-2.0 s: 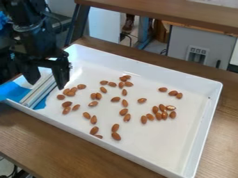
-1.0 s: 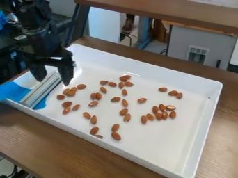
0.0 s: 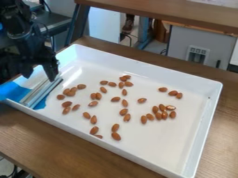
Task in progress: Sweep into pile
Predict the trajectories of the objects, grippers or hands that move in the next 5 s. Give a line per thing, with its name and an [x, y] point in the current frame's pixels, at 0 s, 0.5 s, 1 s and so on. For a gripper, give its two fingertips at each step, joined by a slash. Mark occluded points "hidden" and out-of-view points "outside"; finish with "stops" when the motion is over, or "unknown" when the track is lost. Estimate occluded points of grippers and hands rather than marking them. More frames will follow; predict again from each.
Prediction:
silver metal bar: [42, 91] [42, 91] [44, 92] [62, 95] [91, 100] [121, 103] [157, 102] [183, 100] [151, 87] [107, 81] [91, 79]
brown almonds: [118, 103] [118, 103] [118, 103] [122, 104] [129, 105] [139, 106] [157, 106] [169, 105] stops
black robot gripper: [27, 78]/[52, 82] [29, 88]/[53, 89] [33, 93]/[51, 94] [53, 98]/[67, 98] [83, 103]/[98, 102] [115, 106]/[129, 105] [152, 105]/[166, 102] [178, 105]/[193, 100] [145, 93]/[160, 88] [101, 85]/[115, 83] [83, 80]/[97, 81]

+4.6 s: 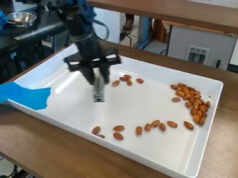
silver metal bar: [99, 82] [89, 78] [87, 78] [98, 83] [125, 90] [123, 87] [122, 84] [109, 88] [95, 104] [92, 115] [88, 117]
black robot gripper: [92, 85]/[106, 84] [81, 79]/[94, 80] [79, 78]/[91, 80] [91, 82]/[103, 85] [118, 89]/[131, 94] [116, 87]/[130, 90] [114, 84]/[129, 86] [102, 92]/[118, 89] [90, 109]/[105, 102] [88, 120]/[102, 113] [85, 123]/[99, 116]

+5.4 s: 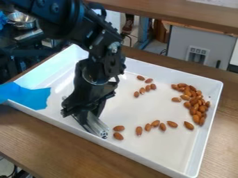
silver metal bar: [85, 118] [101, 114] [140, 113] [143, 112] [122, 111] [102, 111] [94, 115] [91, 116] [95, 115] [108, 110] [127, 105]
brown almonds: [173, 104] [174, 103] [178, 103] [179, 103] [179, 104] [179, 104] [178, 104] [178, 103] [177, 101] [176, 97] [177, 94]
white plastic tray: [121, 104] [121, 104] [121, 104] [121, 104] [121, 104] [121, 104] [121, 104] [120, 103] [119, 101] [118, 99] [117, 97]
black robot gripper: [83, 125]/[97, 118] [99, 119]/[112, 113] [139, 119]/[150, 111] [142, 118]/[153, 110] [120, 116]/[132, 110] [99, 115]/[111, 109] [91, 119]/[104, 113] [88, 121]/[101, 115] [92, 120]/[105, 114] [106, 115]/[118, 109] [126, 109]/[137, 103]

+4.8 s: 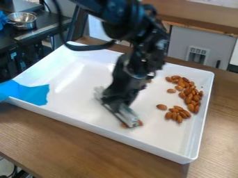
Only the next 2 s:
silver metal bar: [116, 107] [143, 100] [170, 93] [140, 73] [107, 73]
brown almonds: [175, 95] [179, 92] [182, 89] [181, 92] [180, 92]
black robot gripper: [115, 112]/[126, 106] [142, 105]/[153, 98] [170, 98]/[180, 91] [135, 79]/[148, 72] [100, 74]/[113, 74]

